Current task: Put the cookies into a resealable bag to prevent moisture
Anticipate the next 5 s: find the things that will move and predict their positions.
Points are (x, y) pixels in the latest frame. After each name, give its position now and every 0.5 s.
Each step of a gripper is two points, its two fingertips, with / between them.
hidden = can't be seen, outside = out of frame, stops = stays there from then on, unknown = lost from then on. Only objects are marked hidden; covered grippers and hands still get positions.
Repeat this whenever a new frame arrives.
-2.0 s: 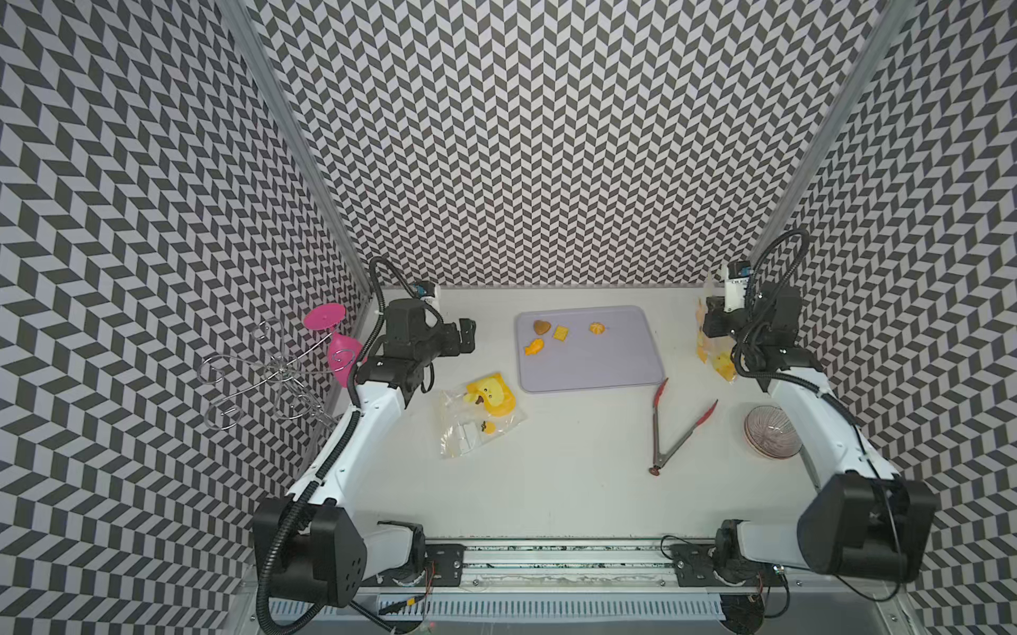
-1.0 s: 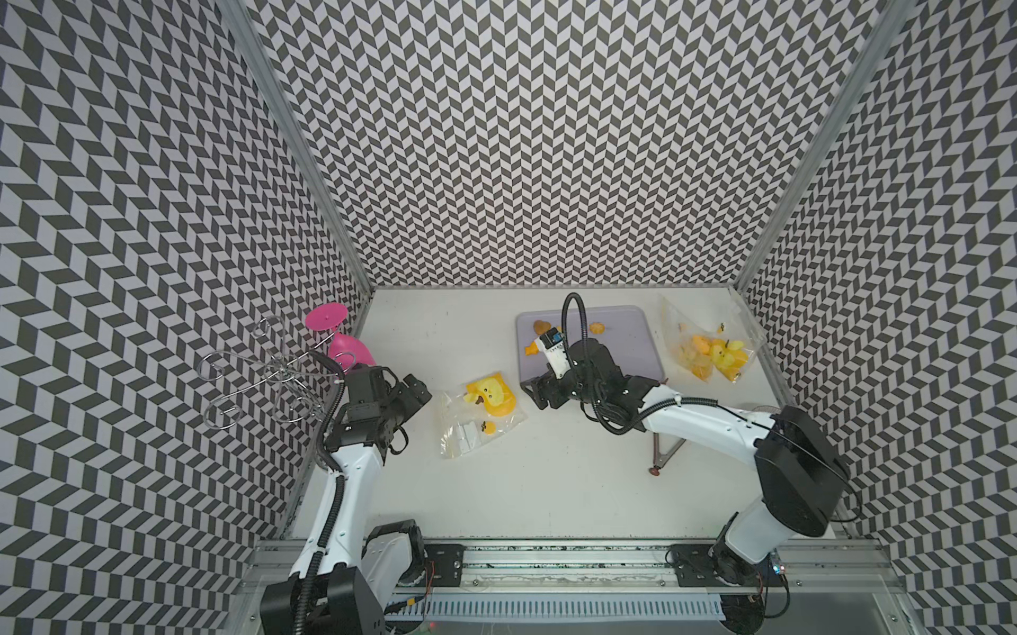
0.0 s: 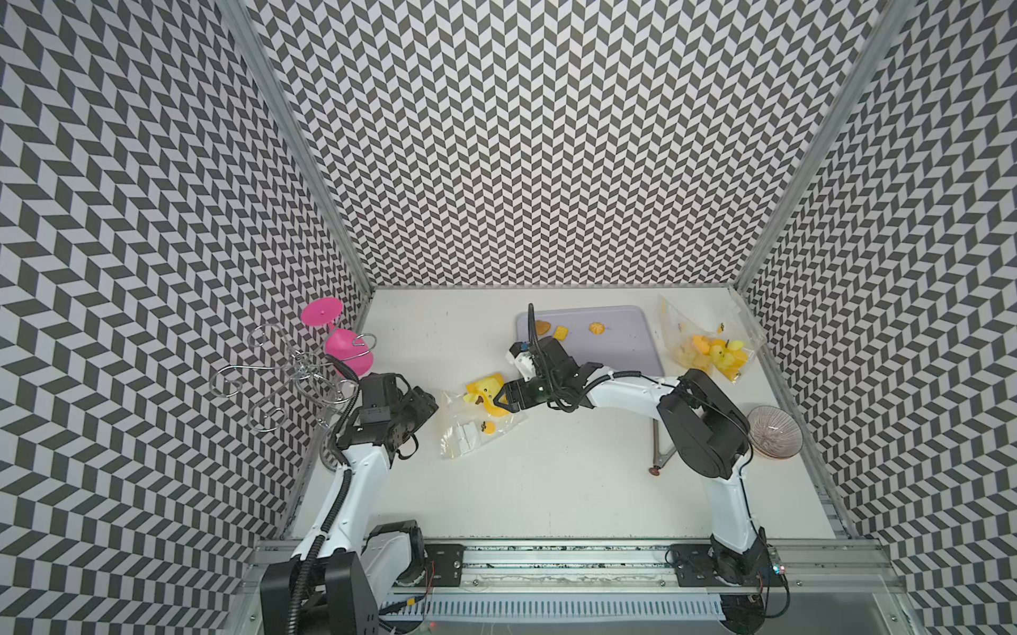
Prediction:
clear resealable bag with yellow duck print: (480, 413) (472, 418) (475, 419) (491, 419) (526, 420) (553, 423) (556, 425) (559, 427) (566, 430) (567, 430) (555, 412)
robot's left gripper: (414, 418)/(433, 399) (412, 412)/(433, 392) (406, 400)/(435, 375) (424, 394)/(458, 375) (457, 397)/(486, 386) (484, 418)/(500, 413) (498, 422)/(517, 417) (515, 420)/(533, 416) (521, 430)/(534, 426) (519, 446)/(533, 440) (527, 443)/(531, 442)
robot's right gripper: (495, 401)/(514, 395) (505, 404)/(505, 404) (510, 410)/(511, 410) (525, 414)/(525, 413) (567, 422)/(567, 422) (593, 428)/(594, 429) stops

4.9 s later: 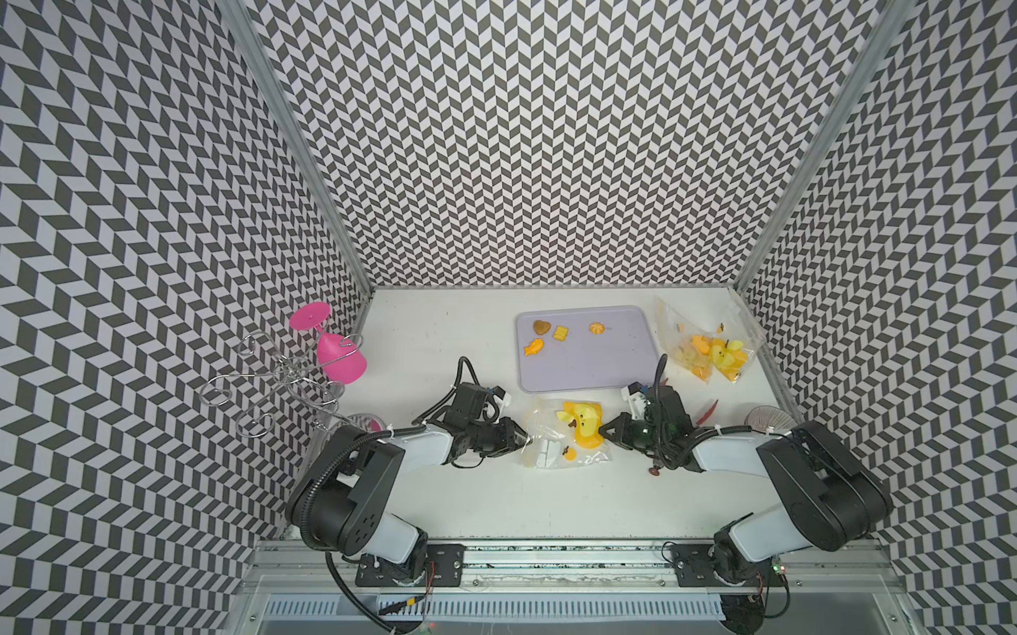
clear resealable bag with yellow duck print: (566, 430) (512, 341) (471, 293) (471, 338) (475, 347) (478, 346) (484, 343) (486, 342) (485, 332) stops
red-tipped metal tongs: (672, 429) (672, 429) (672, 429) (672, 429) (672, 429) (671, 427) (676, 411) (643, 372) (624, 350) (619, 344) (616, 341)
robot's left gripper: (526, 444)/(532, 441) (515, 384)/(515, 383) (422, 306)/(423, 306) (477, 356)/(477, 356) (482, 348)/(482, 348) (486, 352)/(486, 352) (481, 351)/(481, 350) (486, 352)/(486, 352) (482, 339)/(483, 339) stops
robot's right gripper: (599, 431)/(599, 432) (593, 396)/(615, 402) (643, 387)/(679, 405) (657, 423)/(694, 446) (653, 427)/(686, 448) (655, 425)/(681, 441) (663, 410)/(689, 424) (633, 373)/(656, 374) (611, 355)/(632, 352) (600, 333)/(622, 330) (603, 339)/(625, 337)

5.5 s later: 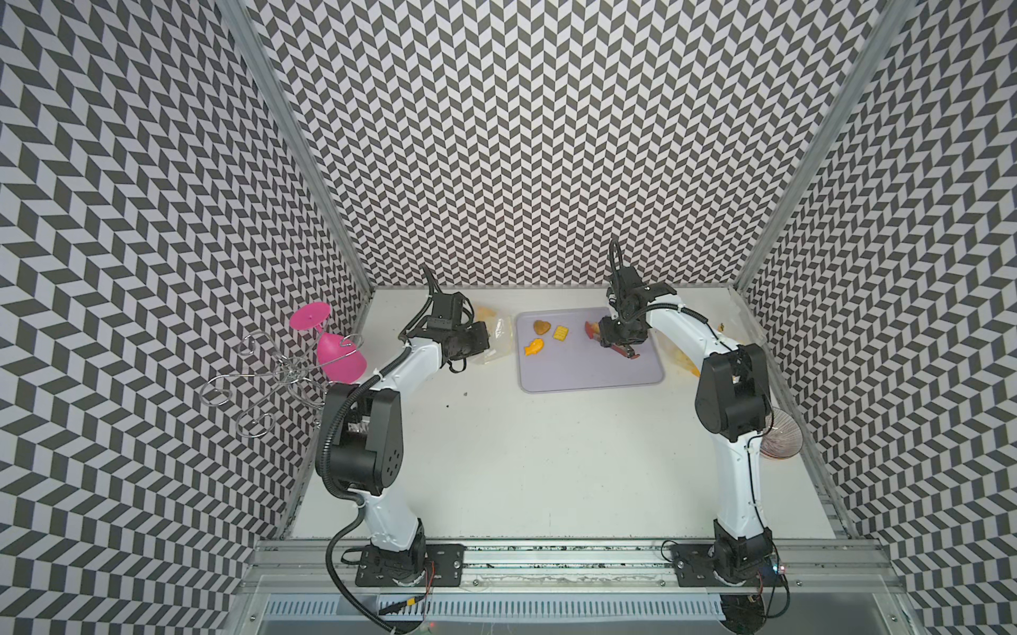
clear resealable bag with yellow duck print: (488, 333) (489, 335) (498, 336) (515, 329) (519, 330) (520, 330) (498, 323) (493, 323) (493, 325) (495, 325) (511, 328)
red-tipped metal tongs: (613, 338) (613, 344) (617, 344) (590, 347) (570, 352) (569, 351) (592, 353) (588, 351) (578, 348) (583, 353) (590, 353)
round orange cookie: (596, 329) (597, 329) (598, 324) (564, 324) (539, 330) (531, 348) (510, 342) (505, 343) (504, 346) (506, 347) (520, 350)
robot's left gripper: (486, 341)/(487, 340) (489, 341)/(489, 341) (497, 344)/(498, 343) (512, 336)/(512, 335) (515, 336)/(516, 336) (516, 338)/(516, 337) (496, 326)/(496, 326) (491, 328)/(492, 328) (491, 330)/(491, 330) (492, 331)/(493, 330) (507, 333)/(508, 333)
robot's right gripper: (602, 343)/(622, 341) (606, 349)/(621, 348) (614, 350)/(627, 349) (581, 351)/(591, 349) (563, 358)/(572, 356) (560, 359)/(573, 356) (590, 361)/(605, 359) (573, 356)/(590, 353) (569, 356)/(587, 352) (575, 359)/(588, 356) (592, 356)/(603, 354)

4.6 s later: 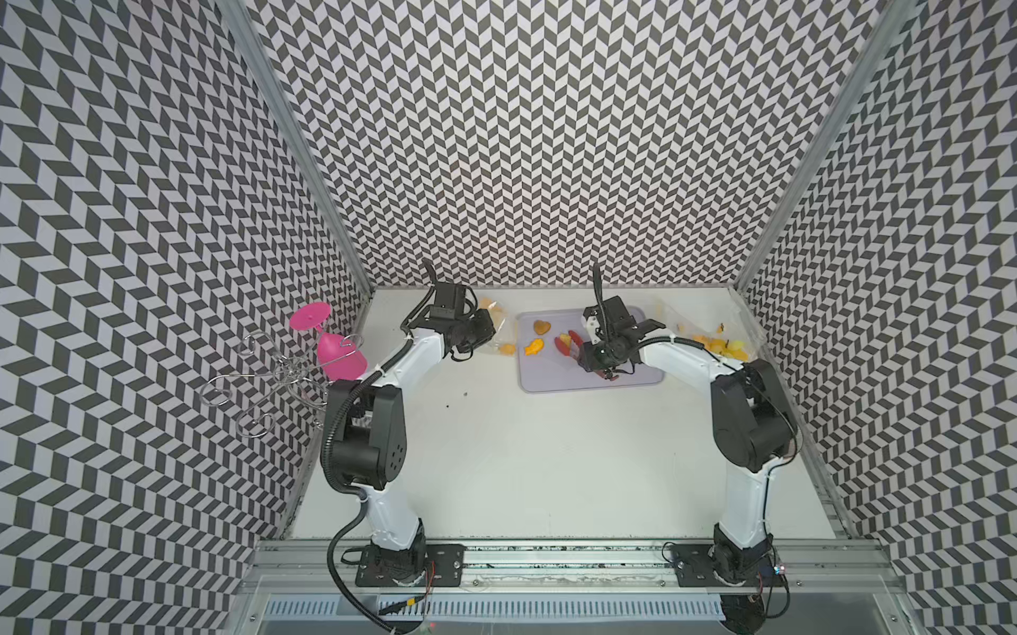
clear resealable bag with yellow duck print: (496, 325) (515, 329) (520, 327) (521, 326) (517, 329) (508, 330) stops
red-tipped metal tongs: (585, 354) (591, 352) (563, 356) (559, 355) (569, 355) (584, 361) (574, 371) (568, 371) (558, 368) (557, 368) (568, 369)
square yellow cookie: (566, 340) (566, 325) (528, 333) (522, 343) (522, 351) (513, 350) stops
robot's left gripper: (494, 331)/(495, 331) (511, 333)/(511, 333) (515, 332)/(516, 332) (516, 332)/(517, 331) (515, 332)/(515, 332) (506, 329)/(507, 329) (505, 325)/(506, 324) stops
robot's right gripper: (580, 361)/(593, 358) (589, 359)/(600, 357) (563, 363)/(570, 360) (557, 360)/(564, 358) (563, 364)/(571, 360) (579, 370)/(589, 367) (568, 380)/(579, 377) (563, 385)/(582, 379) (553, 378)/(571, 369) (552, 378)/(567, 371) (569, 381)/(583, 376)

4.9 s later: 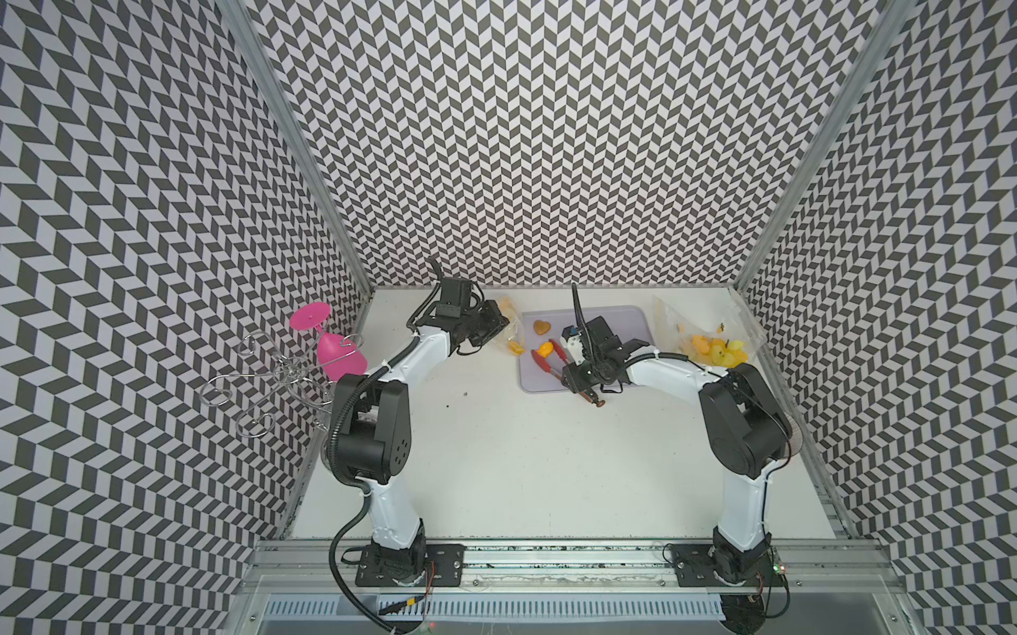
red-tipped metal tongs: (566, 371) (575, 361) (566, 356) (566, 351) (559, 354) (554, 358) (549, 360) (546, 356) (549, 350) stops
orange fish-shaped cookie: (545, 349) (550, 339) (536, 337) (542, 330) (542, 335) (534, 339) (526, 342) stops
robot's right gripper: (562, 382)/(576, 375) (581, 372)/(593, 367) (570, 364)/(576, 361) (571, 359)/(577, 356) (570, 364)/(577, 360) (562, 363)/(568, 358) (559, 372)/(564, 367) (552, 358)/(558, 353) (552, 352)/(558, 348) (540, 353)/(551, 347) (540, 356)/(556, 347)

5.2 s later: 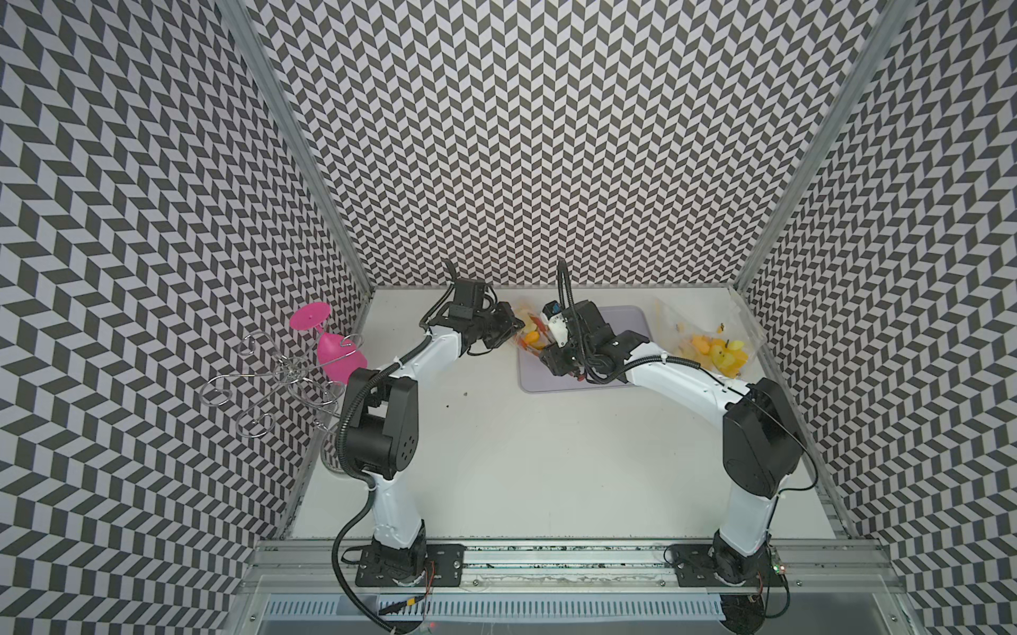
clear resealable bag with yellow duck print: (526, 329) (515, 336) stops
red-tipped metal tongs: (555, 348) (565, 353) (578, 354) (566, 347) (556, 344) (557, 347) (558, 350) (559, 352) (549, 358) stops
square yellow cookie: (528, 341) (518, 348) stops
orange fish-shaped cookie: (528, 338) (502, 347) (492, 349) (487, 348) (486, 348) (489, 349) stops
brown heart-shaped cookie: (542, 327) (542, 327) (542, 327) (542, 327) (542, 327) (540, 329) (539, 331) (537, 333) (529, 338) (525, 341) (523, 344)
robot's right gripper: (542, 356)/(559, 347) (558, 365)/(570, 358) (580, 359)/(595, 355) (558, 353)/(578, 348) (551, 352)/(568, 348) (563, 359)/(575, 356) (585, 358)/(595, 354) (568, 362)/(575, 357) (557, 369)/(563, 363) stops

